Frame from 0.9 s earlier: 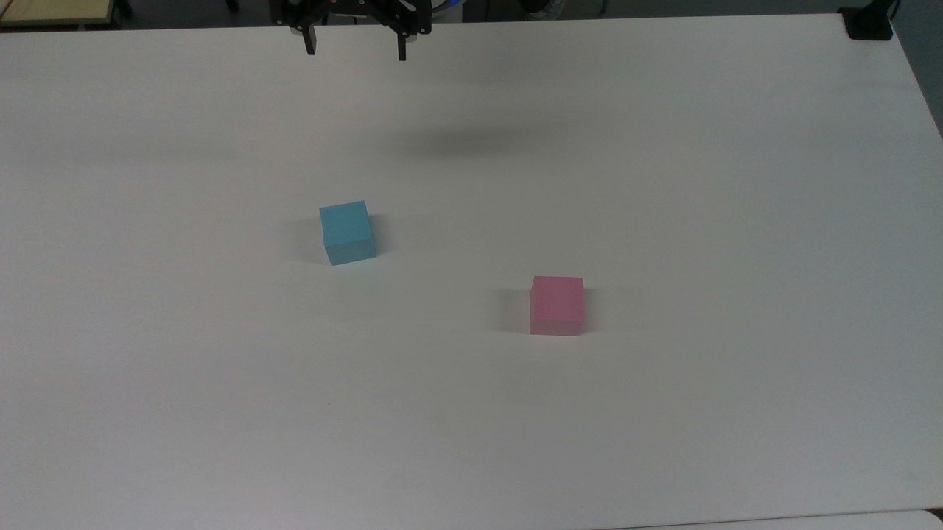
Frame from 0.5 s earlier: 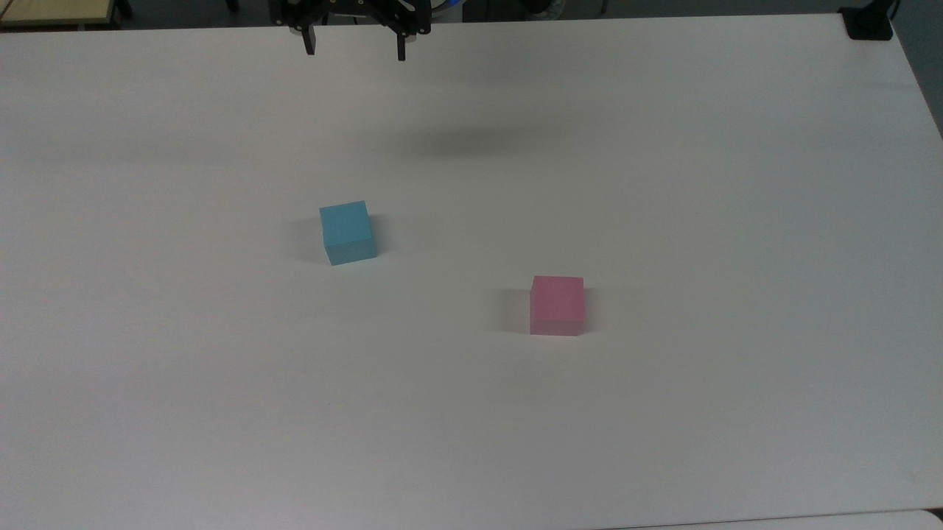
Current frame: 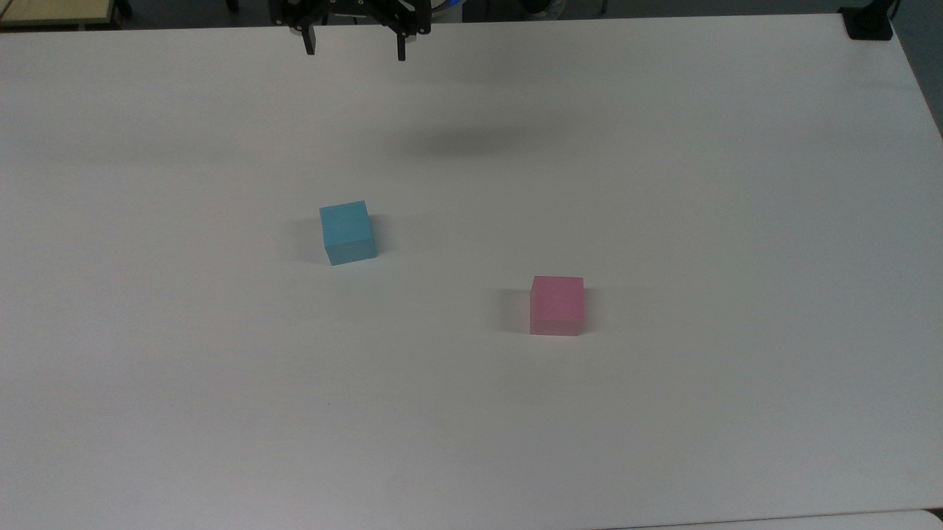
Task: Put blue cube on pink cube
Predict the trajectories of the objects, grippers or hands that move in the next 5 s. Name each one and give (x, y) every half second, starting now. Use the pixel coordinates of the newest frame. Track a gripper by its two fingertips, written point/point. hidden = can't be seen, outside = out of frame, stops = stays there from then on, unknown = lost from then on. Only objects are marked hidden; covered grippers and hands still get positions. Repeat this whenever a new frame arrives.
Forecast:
blue cube: (348, 233) (348, 233) (348, 233) (348, 233) (348, 233) (348, 233) (348, 233) (351, 234) (322, 189) (371, 167) (464, 197)
robot gripper: (311, 54)/(402, 60) (311, 54)/(402, 60) (311, 58)/(402, 64) (315, 107)/(403, 113) (290, 176)/(371, 175) (295, 215)/(368, 206) (317, 233)/(386, 223) (326, 238)/(379, 229) (294, 193)/(351, 188) (343, 170)/(402, 170) (434, 199)/(493, 203)

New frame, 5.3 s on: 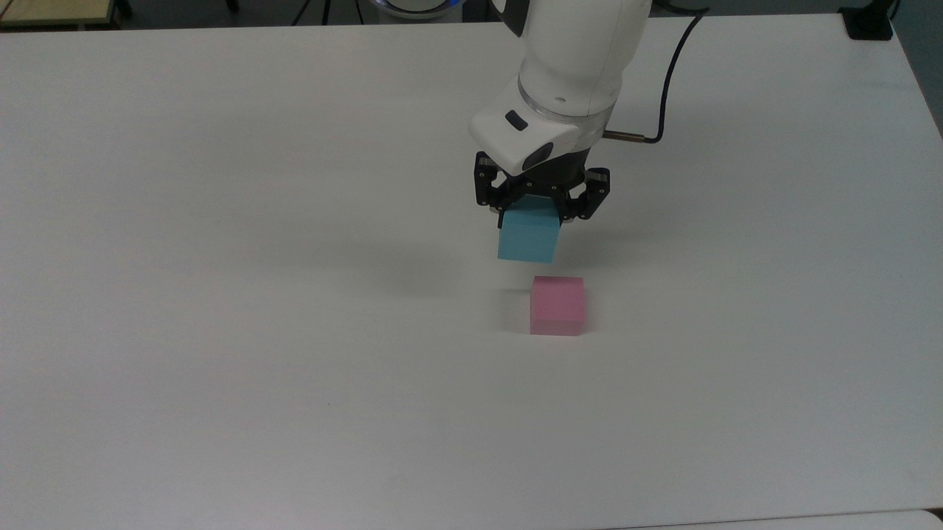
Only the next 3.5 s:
blue cube: (530, 227) (542, 252) (554, 271) (562, 279) stops
robot gripper: (500, 227)/(558, 233) (513, 252)/(571, 258) (526, 269)/(582, 275) (533, 276)/(590, 283) (527, 269)/(596, 280) (485, 227)/(568, 239) (358, 123)/(445, 135) (314, 78)/(402, 86)

